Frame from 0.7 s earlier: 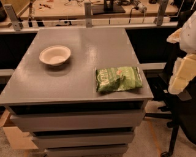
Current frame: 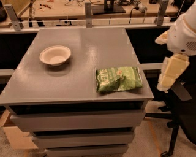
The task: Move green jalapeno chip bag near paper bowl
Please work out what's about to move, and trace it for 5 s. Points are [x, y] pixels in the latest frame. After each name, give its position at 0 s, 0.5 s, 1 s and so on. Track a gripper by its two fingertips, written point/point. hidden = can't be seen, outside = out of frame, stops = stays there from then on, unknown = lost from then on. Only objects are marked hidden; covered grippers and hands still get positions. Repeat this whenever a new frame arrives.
green jalapeno chip bag: [119, 79] [119, 79] [119, 79] [119, 79] [118, 73] [120, 68] [116, 65] [105, 61] [94, 60] [89, 59] [89, 59]
robot gripper: [161, 90]/[156, 42] [147, 90]/[141, 48] [132, 91]/[127, 55] [126, 88]/[123, 64] [123, 73]/[123, 64] [126, 68]/[125, 60] [121, 64]/[121, 56] [111, 61]/[110, 53] [99, 59]/[99, 52] [92, 59]/[92, 52] [92, 59]/[92, 52]

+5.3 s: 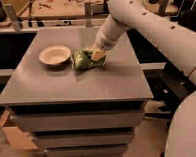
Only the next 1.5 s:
robot gripper: [92, 59]/[92, 52] [94, 66]/[93, 47] [95, 72]/[93, 41] [100, 72]/[100, 39]

